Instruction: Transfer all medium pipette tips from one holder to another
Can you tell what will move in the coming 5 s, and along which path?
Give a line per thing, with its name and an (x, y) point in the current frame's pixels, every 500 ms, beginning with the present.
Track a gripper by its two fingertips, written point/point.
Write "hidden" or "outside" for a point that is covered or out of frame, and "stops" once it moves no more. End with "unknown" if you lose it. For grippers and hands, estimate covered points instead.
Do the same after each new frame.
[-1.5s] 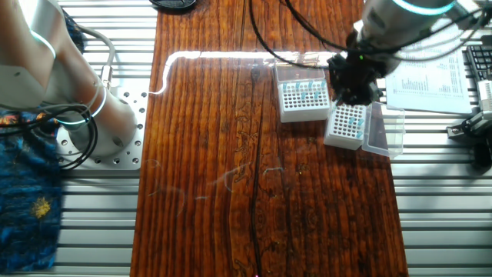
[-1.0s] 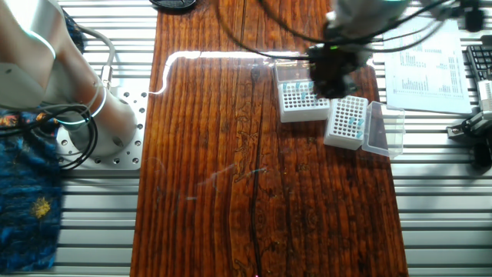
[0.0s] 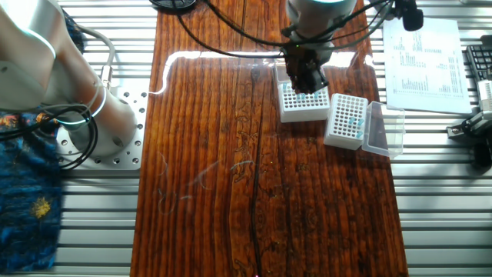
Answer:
gripper: (298, 89)/(299, 91) (298, 92)/(299, 94) (297, 95)/(298, 96) (295, 95)/(296, 97) (290, 93)/(291, 95) (288, 93)/(290, 95) (288, 94)/(289, 96) (288, 96)/(290, 97) (287, 94)/(291, 100) (291, 94)/(295, 100) (303, 97)/(308, 103)

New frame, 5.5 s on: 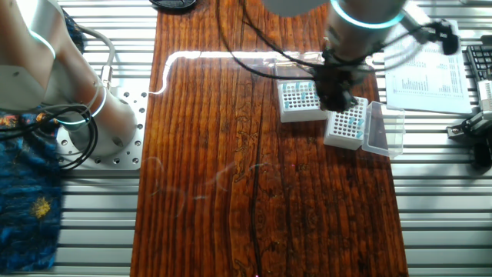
gripper: (322, 107)/(324, 109) (345, 119)/(345, 119) (349, 117)/(354, 124) (350, 117)/(355, 124) (349, 118)/(354, 124) (350, 118)/(355, 124) (351, 120)/(354, 123) (351, 120)/(354, 123) (351, 120)/(354, 123) (351, 120)/(354, 123) (354, 113)/(356, 114)

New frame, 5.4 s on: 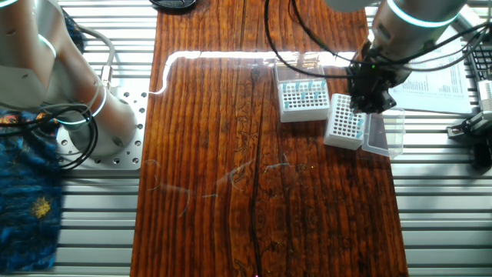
blue pipette tip: (352, 115) (344, 105) (327, 98) (316, 97) (309, 100) (304, 99) (302, 99) stops
gripper: (355, 109)/(356, 111) (351, 94)/(352, 95) (332, 88)/(333, 90) (322, 91)/(323, 93) (313, 94)/(314, 96) (308, 91)/(309, 93) (305, 92)/(306, 94) (306, 91)/(307, 93) (305, 91)/(306, 93) stops

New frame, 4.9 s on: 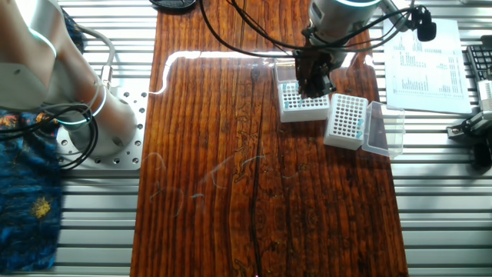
gripper: (304, 94)/(305, 96) (304, 95)/(305, 97) (304, 94)/(305, 96) (303, 92)/(306, 98) (311, 89)/(319, 102) (332, 102)/(336, 109) (339, 119)/(344, 126) (349, 120)/(353, 126) (355, 120)/(360, 126) stops

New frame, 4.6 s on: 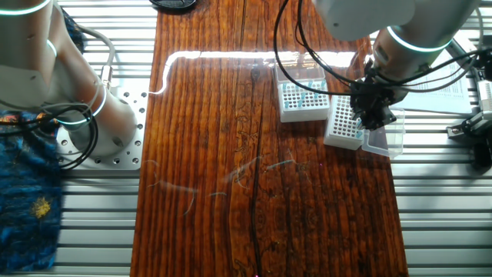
blue pipette tip: (360, 123) (360, 123) (359, 120) (359, 116) (358, 112) (344, 108) (326, 99) (320, 99) (316, 97) stops
gripper: (357, 121)/(361, 127) (358, 121)/(362, 127) (360, 123)/(361, 125) (361, 118)/(363, 120) (362, 104)/(363, 106) (345, 99)/(346, 101) (330, 91)/(331, 93) (324, 93)/(325, 95) (319, 91)/(320, 93) stops

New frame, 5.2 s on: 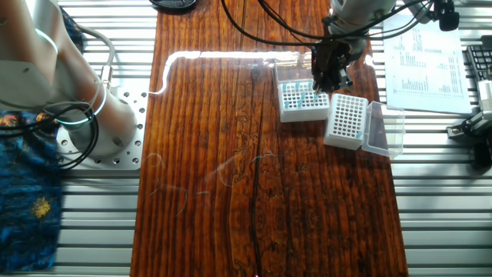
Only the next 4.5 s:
gripper: (318, 90)/(319, 92) (317, 92)/(319, 93) (317, 92)/(318, 94) (317, 92)/(318, 94) (318, 93)/(319, 95) (318, 94)/(319, 96) (323, 99)/(332, 112) (349, 123)/(354, 130) (354, 128)/(359, 135) (358, 130)/(363, 137)

